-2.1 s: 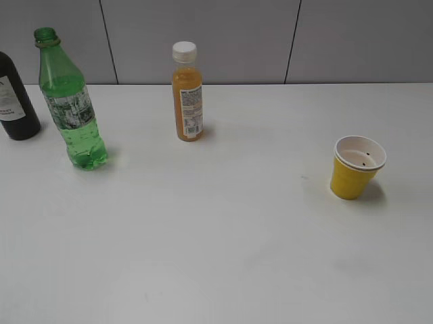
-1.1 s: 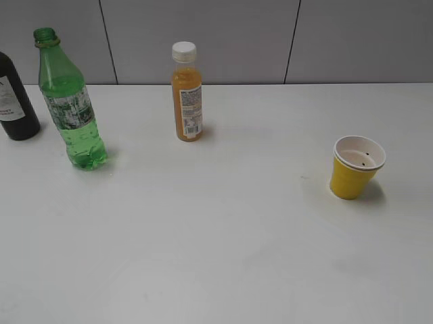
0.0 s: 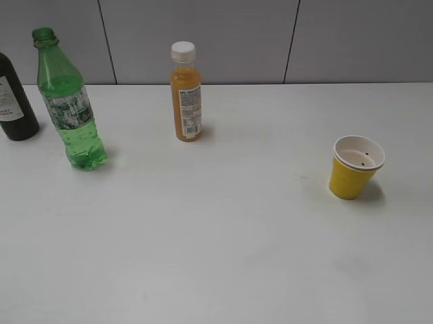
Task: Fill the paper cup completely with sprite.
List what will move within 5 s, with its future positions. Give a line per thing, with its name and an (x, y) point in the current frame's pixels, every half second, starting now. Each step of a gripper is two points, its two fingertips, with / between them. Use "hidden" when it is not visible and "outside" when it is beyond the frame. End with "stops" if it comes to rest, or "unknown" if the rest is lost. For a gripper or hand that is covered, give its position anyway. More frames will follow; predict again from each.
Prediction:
robot's right gripper: outside outside outside (398, 149)/outside (370, 197)/(416, 189) (363, 197)/(407, 189) (354, 196)/(395, 189) (341, 191)/(379, 186) (327, 178)/(364, 174) (330, 176)/(362, 174) (334, 173)/(361, 172)

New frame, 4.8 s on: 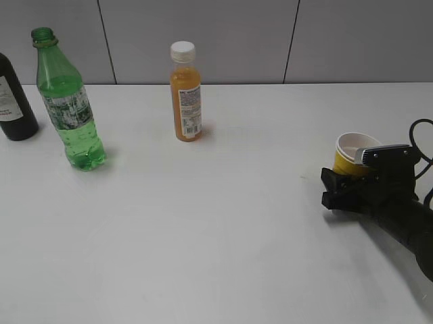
yellow paper cup: (357, 164) (354, 154) (284, 154) (203, 156) (184, 173) (182, 184) (183, 189) stops
robot's right gripper: (334, 176)/(361, 174) (333, 166)/(359, 163) (258, 164)/(276, 149) (172, 172)/(185, 151) (157, 199)/(168, 176) (157, 205)/(166, 183) (158, 213)/(171, 183) (158, 213)/(173, 181) (186, 214)/(200, 183) (221, 202)/(236, 174) (276, 118)/(304, 98)

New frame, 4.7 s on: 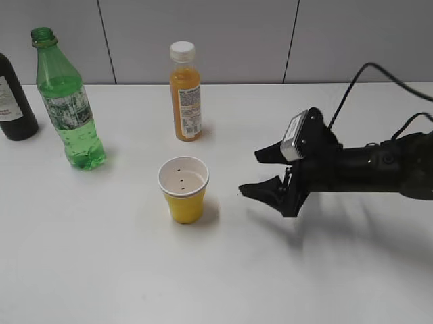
robot's right gripper: (240, 180)/(256, 153) (316, 95)/(350, 83) (335, 120)/(371, 117) (373, 90)/(412, 90) (397, 80)/outside outside outside outside outside outside outside

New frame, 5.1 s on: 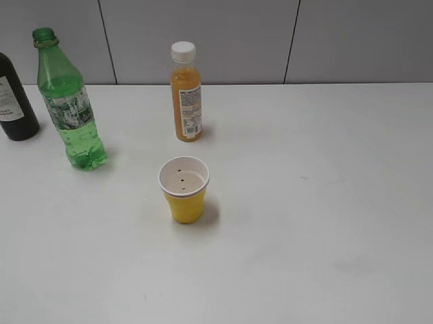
robot's left gripper: outside outside outside outside outside outside outside outside outside/(37, 97) (23, 108)/(63, 117) (40, 106)/(78, 115)

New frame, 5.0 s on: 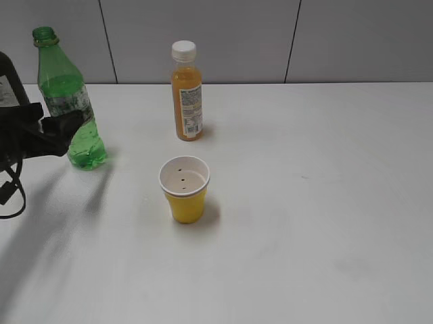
green Sprite bottle: (70, 104) (70, 104) (69, 103) (70, 102) (70, 100) (63, 99) (56, 99) (49, 99) (46, 130) (53, 138) (60, 159)
robot's left gripper: (42, 106)/(79, 116) (59, 106)/(94, 116) (67, 102)/(100, 111) (74, 100)/(105, 110) (81, 105)/(103, 112) (53, 103)/(78, 109) (34, 80)/(67, 91) (40, 99)/(76, 113) (34, 120)/(69, 138) (39, 121)/(70, 144) (47, 141)/(74, 164)

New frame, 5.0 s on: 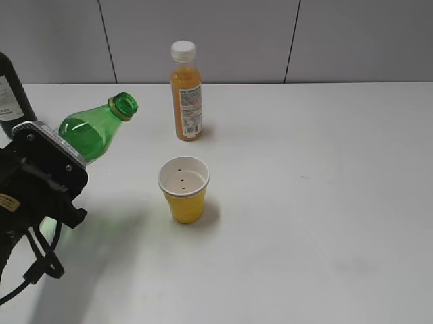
green Sprite bottle: (60, 159) (69, 139) (70, 140) (71, 143) (72, 146) (72, 146) (72, 144) stops
robot's left gripper: (47, 141)/(74, 164) (61, 119)/(82, 145) (59, 116)/(74, 145) (64, 123)/(75, 152) (64, 122)/(74, 151) (62, 120)/(71, 149) (63, 118)/(70, 147) (64, 117)/(70, 145) (62, 116)/(68, 145) stops

